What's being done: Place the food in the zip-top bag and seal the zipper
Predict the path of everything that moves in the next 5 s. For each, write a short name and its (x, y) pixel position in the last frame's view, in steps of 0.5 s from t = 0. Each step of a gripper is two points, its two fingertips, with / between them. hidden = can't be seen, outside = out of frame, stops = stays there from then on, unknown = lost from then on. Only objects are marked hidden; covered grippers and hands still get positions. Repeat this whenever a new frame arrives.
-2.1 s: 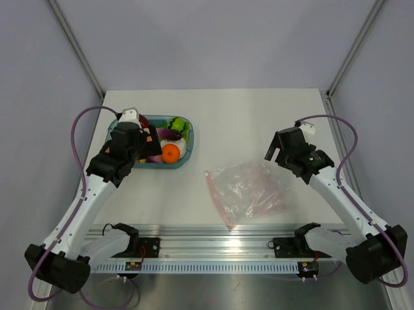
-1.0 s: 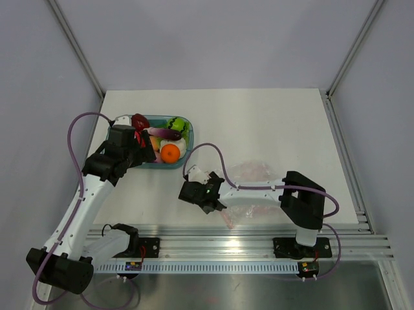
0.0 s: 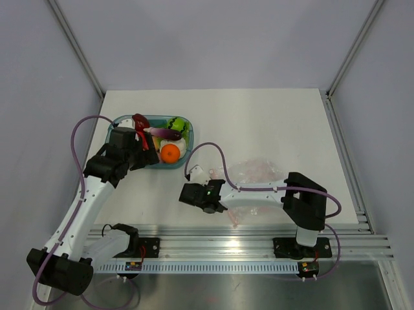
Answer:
clear zip-top bag with pink zipper: (251, 189) (251, 189) (253, 188) (253, 186) (245, 178) (238, 173) (240, 173) (239, 152) (245, 141) (248, 166) (247, 167)
robot's left gripper: (134, 162)/(157, 156) (136, 164)/(159, 158) (138, 164)/(160, 159) (140, 164)/(162, 159) (162, 168)/(180, 164) (187, 175)/(201, 170) (203, 177)/(211, 175) (211, 150)/(211, 150) (217, 145)/(217, 145) (217, 161)/(217, 161) (220, 160)/(220, 160)
robot's right gripper: (219, 196)/(219, 196) (221, 202)/(229, 195) (226, 204)/(233, 197) (230, 198)/(230, 198) (217, 175)/(217, 175) (212, 179)/(212, 179) (211, 179)/(211, 179) (232, 146)/(232, 146) (256, 133)/(256, 133) (246, 159)/(255, 158) (229, 160)/(245, 158)

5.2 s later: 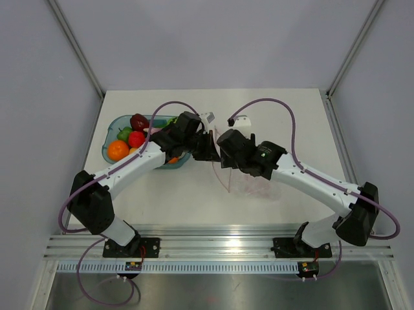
clear zip-top bag with pink zipper: (246, 168) (247, 159) (248, 153) (246, 156) (245, 157) (244, 158) (243, 158) (241, 158) (239, 158) (237, 161) (236, 163)
small orange: (170, 154) (170, 154) (170, 154) (170, 154) (170, 154) (171, 154) (170, 153) (180, 140) (204, 136) (208, 138) (211, 141)
robot's left gripper: (220, 160)/(220, 160) (216, 161)/(216, 161) (202, 150)/(220, 151) (166, 133)/(187, 129) (155, 154)/(176, 149) (160, 155)/(180, 149) (161, 156)/(178, 152) (172, 142)/(188, 137) (200, 138)/(213, 132) (207, 142)/(221, 136) (206, 144)/(223, 136)
robot's right gripper: (225, 158)/(242, 156) (241, 150)/(241, 150) (243, 135)/(243, 135) (238, 139)/(238, 139) (233, 139)/(233, 139) (232, 139)/(232, 139) (231, 140)/(231, 140) (227, 141)/(227, 141) (224, 140)/(224, 140) (224, 140)/(224, 140) (222, 145)/(222, 145)

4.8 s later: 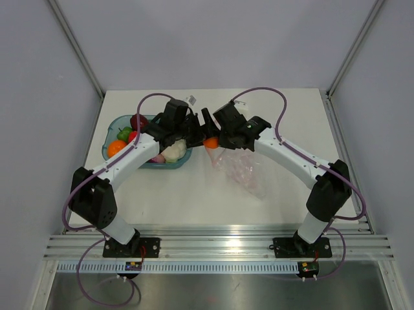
clear zip-top bag with pink zipper: (236, 163) (236, 162) (234, 160) (235, 160) (236, 160) (237, 161) (236, 161) (236, 160) (239, 151) (238, 143) (232, 154)
small orange: (212, 140) (210, 142) (208, 143) (208, 144) (225, 153) (243, 162) (244, 164) (246, 164) (249, 156) (249, 151) (242, 167)
robot's left gripper: (207, 143)/(223, 135) (203, 145)/(221, 139) (199, 145)/(218, 140) (190, 143)/(211, 140) (187, 145)/(205, 142) (199, 155)/(216, 153) (205, 151)/(206, 151) (206, 150)/(206, 150) (208, 142)/(208, 142) (210, 134)/(210, 134) (192, 146)/(205, 145)
robot's right gripper: (223, 144)/(223, 144) (222, 143)/(222, 143) (222, 142)/(222, 142) (222, 143)/(222, 143) (222, 143)/(222, 143) (221, 143)/(221, 143) (225, 142)/(228, 142) (228, 138)/(235, 138) (237, 124)/(237, 124) (243, 120)/(243, 120) (232, 136)/(232, 136)

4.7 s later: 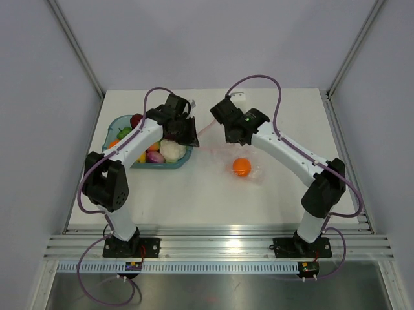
purple eggplant: (164, 134) (164, 134) (164, 134) (164, 134) (164, 134) (162, 135) (162, 132) (180, 134) (199, 143) (208, 153) (224, 163)
robot's left gripper: (198, 145)/(199, 145) (184, 135)/(198, 134) (146, 131)/(158, 121) (145, 132)/(155, 121) (150, 137)/(159, 127) (150, 134)/(155, 129) (145, 123)/(150, 118) (168, 121)/(174, 117) (187, 124)/(194, 121) (187, 133)/(193, 129) (182, 140)/(199, 131)
robot's right gripper: (237, 136)/(237, 136) (231, 136)/(231, 136) (229, 137)/(229, 137) (228, 137)/(228, 137) (228, 138)/(228, 138) (229, 138)/(229, 138) (227, 138)/(227, 138) (221, 141)/(221, 141) (216, 141)/(216, 141) stops

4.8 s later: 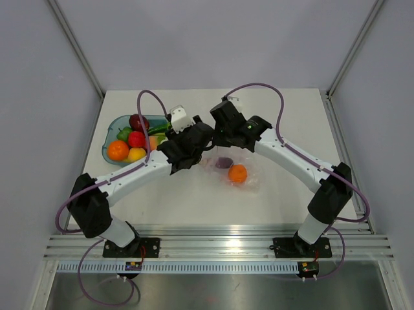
small orange: (237, 174) (242, 174) (242, 174) (242, 174) (242, 174) (242, 174) (242, 174) (242, 174) (246, 176) (242, 176) (240, 177)
purple eggplant: (221, 162) (231, 163) (231, 163) (232, 163) (232, 163) (232, 163) (232, 163) (232, 163) (236, 165) (232, 166) (230, 167)
small green striped watermelon: hidden (177, 127) (177, 127) (177, 127) (176, 127) (177, 125) (183, 126) (202, 142) (225, 157) stops
robot's left gripper: (184, 139)/(201, 130) (149, 124)/(165, 112) (162, 127)/(182, 119) (164, 129)/(183, 121) (168, 130)/(184, 123) (159, 122)/(176, 114) (176, 132)/(194, 126) (193, 143)/(211, 139) (193, 144)/(213, 139) (150, 131)/(169, 121) (127, 136)/(148, 129)
robot's right gripper: (215, 141)/(215, 141) (220, 144)/(220, 144) (222, 142)/(222, 142) (222, 142)/(222, 142) (222, 142)/(222, 142) (222, 142)/(222, 142) (221, 143)/(221, 143) (221, 143)/(221, 143) (220, 143)/(220, 143) (222, 140)/(222, 140) (224, 140)/(224, 140)

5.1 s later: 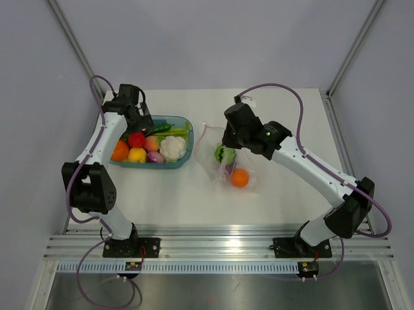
bright red tomato: (136, 139) (138, 139) (155, 137) (172, 135) (192, 142) (213, 156) (221, 162) stops
robot's left gripper: (126, 137)/(147, 130) (128, 140)/(146, 134) (128, 135)/(141, 130) (151, 129)/(164, 125) (195, 137)/(207, 135) (190, 138)/(209, 136) (122, 132)/(143, 121) (102, 151)/(123, 140) (107, 152)/(125, 142) (109, 152)/(125, 144) (110, 146)/(126, 138)

